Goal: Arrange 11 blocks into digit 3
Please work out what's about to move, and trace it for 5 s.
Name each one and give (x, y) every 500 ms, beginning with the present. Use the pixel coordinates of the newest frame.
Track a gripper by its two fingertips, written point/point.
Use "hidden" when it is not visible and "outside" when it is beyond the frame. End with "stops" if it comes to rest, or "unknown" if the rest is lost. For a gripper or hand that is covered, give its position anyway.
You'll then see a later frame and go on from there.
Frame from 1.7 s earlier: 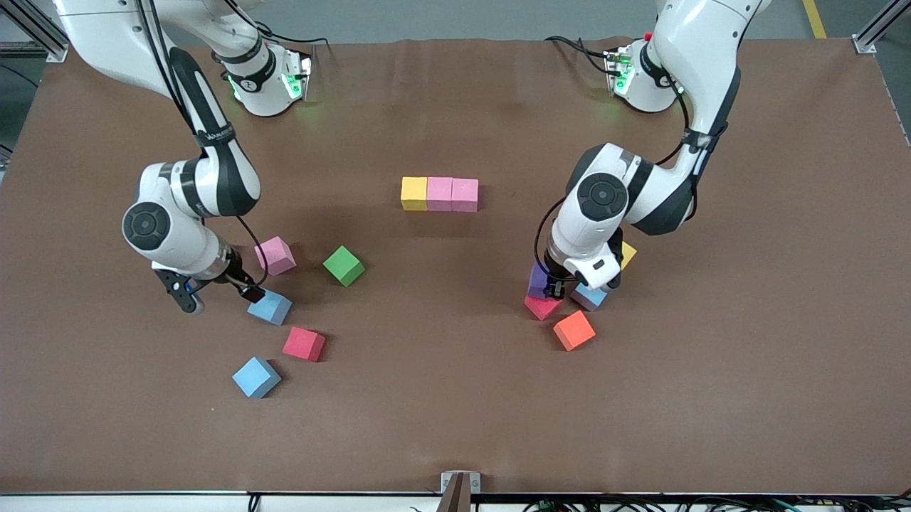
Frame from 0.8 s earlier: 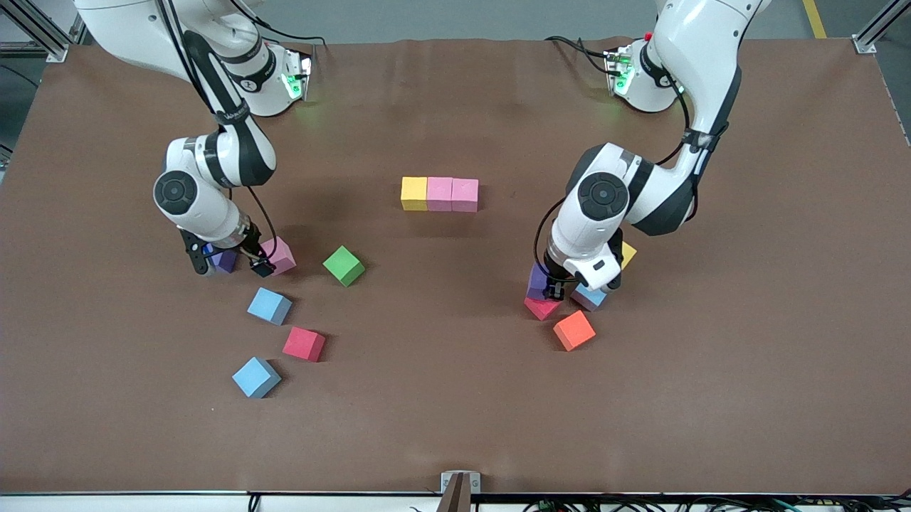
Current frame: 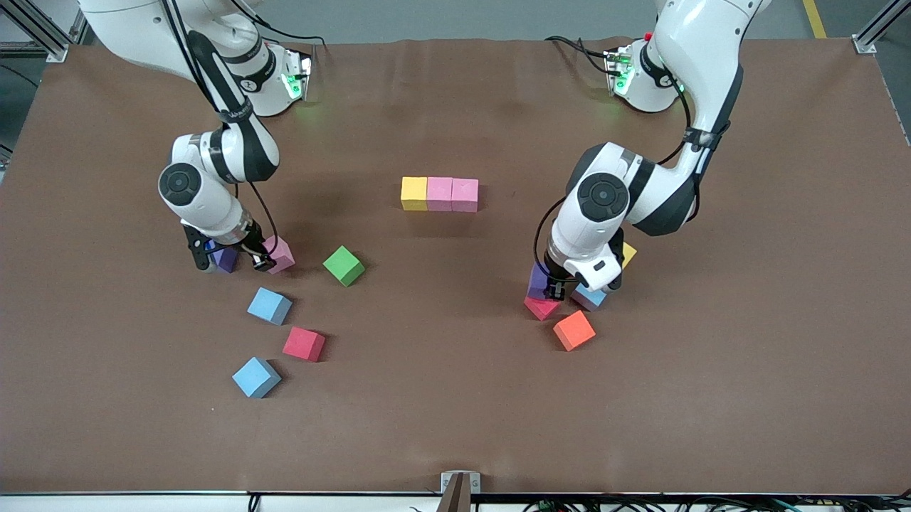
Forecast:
pink block: (275, 256) (290, 248) (324, 232) (372, 230) (402, 229) (412, 224) (416, 221) stops
robot's right gripper: (263, 246)/(271, 265) (276, 243)/(284, 259) (299, 225)/(315, 237) (364, 228)/(385, 233) (389, 232)/(409, 232) (397, 231)/(417, 231) (399, 227)/(418, 227) (402, 223)/(421, 224) stops

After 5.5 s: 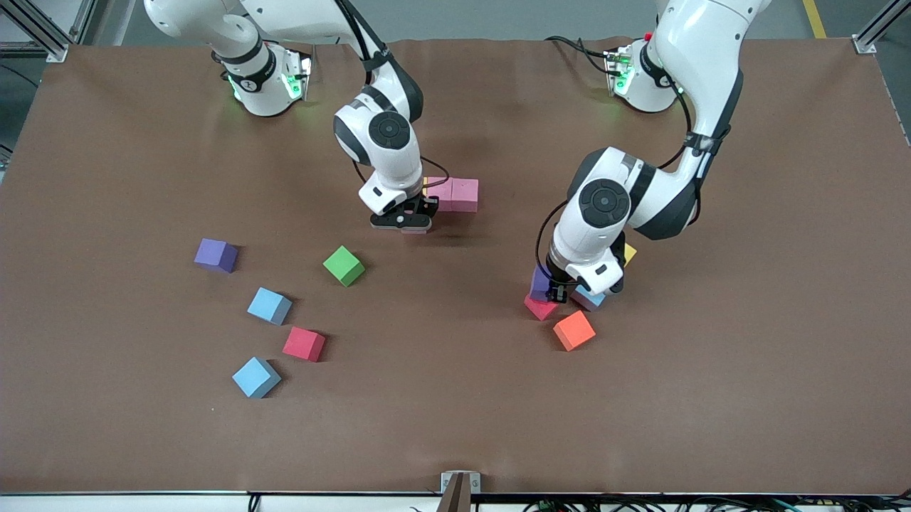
robot's right gripper: (403, 220)/(422, 220) (403, 220)/(422, 221) (402, 220)/(421, 221) (402, 219)/(420, 220) (402, 219)/(420, 220) (402, 219)/(420, 220) (401, 219)/(420, 220) (392, 218)/(425, 220) (389, 219)/(425, 222) (365, 222)/(403, 229) (289, 226)/(326, 243)

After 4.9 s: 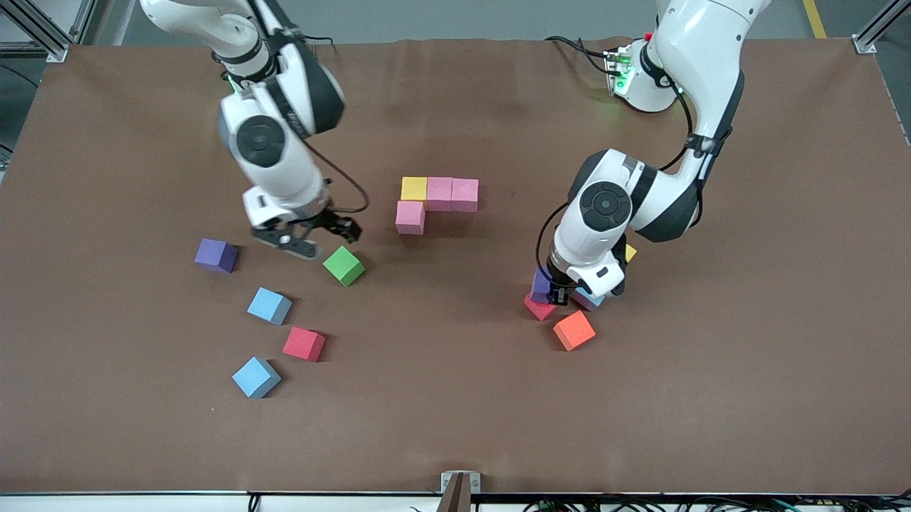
purple block: (216, 256) (216, 256) (216, 256) (216, 256) (216, 256) (216, 256) (216, 256) (219, 256) (237, 254) (262, 247) (318, 255)
robot's right gripper: (311, 225)/(349, 239) (221, 223)/(257, 246) (170, 227)/(209, 244) (169, 234)/(205, 241) (189, 241)/(223, 247) (196, 249)/(228, 255) (200, 251)/(228, 256) (204, 253)/(225, 256) (225, 252)/(248, 252) (247, 243)/(272, 240) (303, 252)/(329, 249)

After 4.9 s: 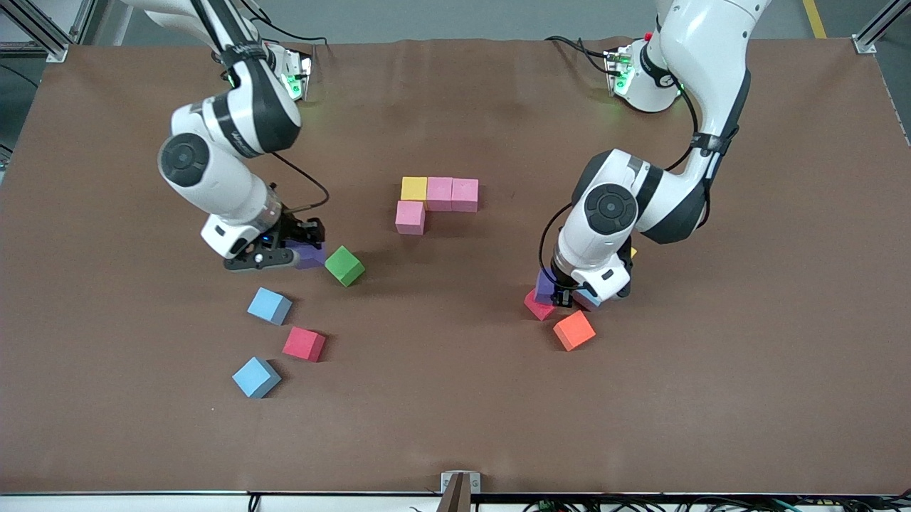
purple block: (306, 252) (364, 266) (389, 270) (403, 262) (403, 258) (403, 256) (403, 253) (404, 249) stops
robot's right gripper: (291, 248)/(317, 245) (354, 265)/(378, 264) (379, 266)/(402, 268) (392, 257)/(415, 259) (393, 253)/(416, 256) (392, 251)/(414, 254) (392, 248)/(415, 251) stops

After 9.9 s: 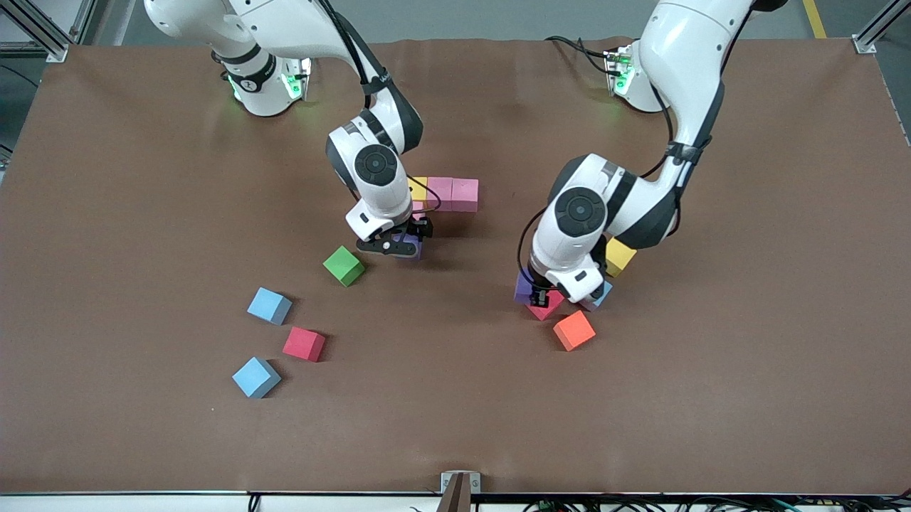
purple block: (531, 287) (504, 281) (476, 273) (449, 260) (439, 251) (433, 245) stops
robot's left gripper: (535, 299)/(537, 276) (504, 294)/(506, 273) (481, 285)/(482, 264) (453, 270)/(453, 250) (438, 257)/(439, 238) (435, 254)/(437, 234) (437, 257)/(439, 223) (461, 231)/(474, 196) (513, 268)/(534, 236) (544, 297)/(566, 269) (544, 312)/(567, 283)
robot's right gripper: (384, 234)/(420, 238) (384, 233)/(420, 236) (361, 236)/(399, 242) (296, 248)/(333, 262) (174, 246)/(204, 273) (156, 241)/(188, 270) (139, 238)/(168, 270) (141, 250)/(166, 284) (155, 253)/(178, 288) (187, 261)/(206, 298) (198, 284)/(198, 326)

